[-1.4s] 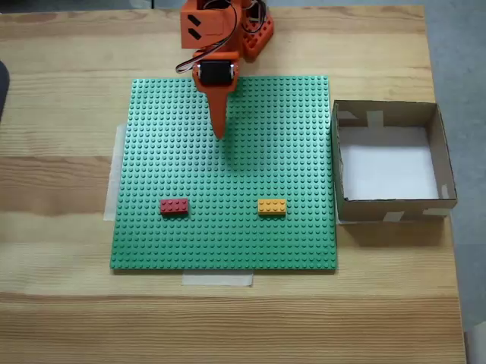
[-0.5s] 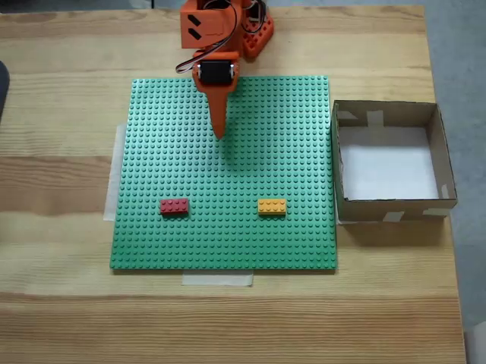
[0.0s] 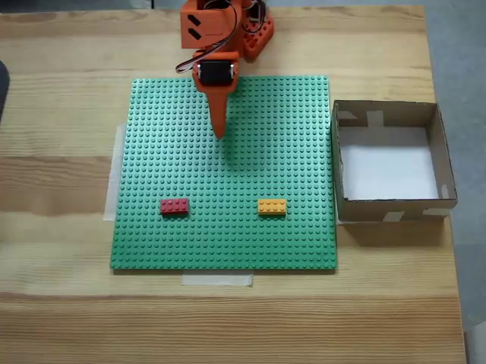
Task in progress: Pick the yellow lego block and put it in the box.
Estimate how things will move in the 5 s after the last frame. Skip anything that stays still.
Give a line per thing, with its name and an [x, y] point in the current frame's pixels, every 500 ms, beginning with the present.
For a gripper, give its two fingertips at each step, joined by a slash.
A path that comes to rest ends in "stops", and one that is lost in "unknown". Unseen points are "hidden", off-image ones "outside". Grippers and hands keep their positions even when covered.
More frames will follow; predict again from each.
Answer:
orange robot gripper: [219, 138]/[219, 136] [219, 138]/[219, 136] [219, 138]/[219, 136] [219, 138]/[219, 136] [219, 138]/[219, 136] [219, 138]/[219, 136] [219, 138]/[220, 136] [221, 138]/[221, 136] [219, 127]/[219, 124] [224, 152]/[224, 144] [245, 185]/[243, 168]

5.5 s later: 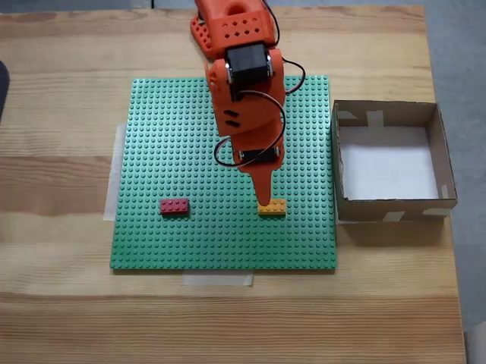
yellow lego block: [272, 207] [272, 207] [272, 207] [272, 207] [272, 207] [272, 207] [272, 207] [271, 202] [270, 180] [277, 150] [317, 125]
orange robot gripper: [264, 205]/[261, 185] [273, 223]/[270, 200] [278, 231]/[274, 207] [276, 228]/[273, 205] [275, 226]/[272, 204] [275, 222]/[272, 202] [273, 218]/[270, 201] [268, 213]/[266, 198] [266, 191]/[264, 177] [274, 161]/[271, 148] [317, 134]/[310, 123]

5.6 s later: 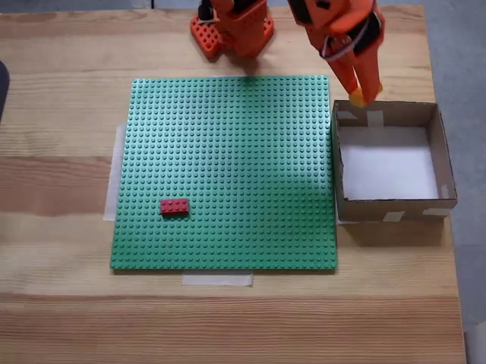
yellow lego block: [366, 94] [389, 121] [404, 146] [400, 169] [389, 183] [384, 183] [383, 172] [393, 146] [410, 138] [401, 157] [395, 170]
orange robot gripper: [370, 102]/[357, 93] [394, 130]/[382, 120] [409, 157]/[398, 146] [405, 179]/[394, 167] [393, 193]/[383, 180] [386, 194]/[377, 181] [384, 183]/[375, 170] [397, 156]/[387, 145] [415, 149]/[404, 139] [406, 167]/[395, 156] [400, 180]/[389, 167]

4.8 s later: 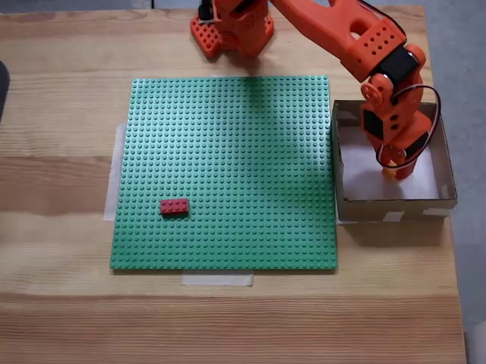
orange robot gripper: [400, 178]/[390, 167] [401, 181]/[388, 167] [381, 169]/[370, 156] [348, 146]/[340, 137] [316, 123]/[311, 118] [273, 125]/[271, 122] [227, 133]/[227, 130] [218, 137]/[219, 135] [216, 141]/[217, 139] stops

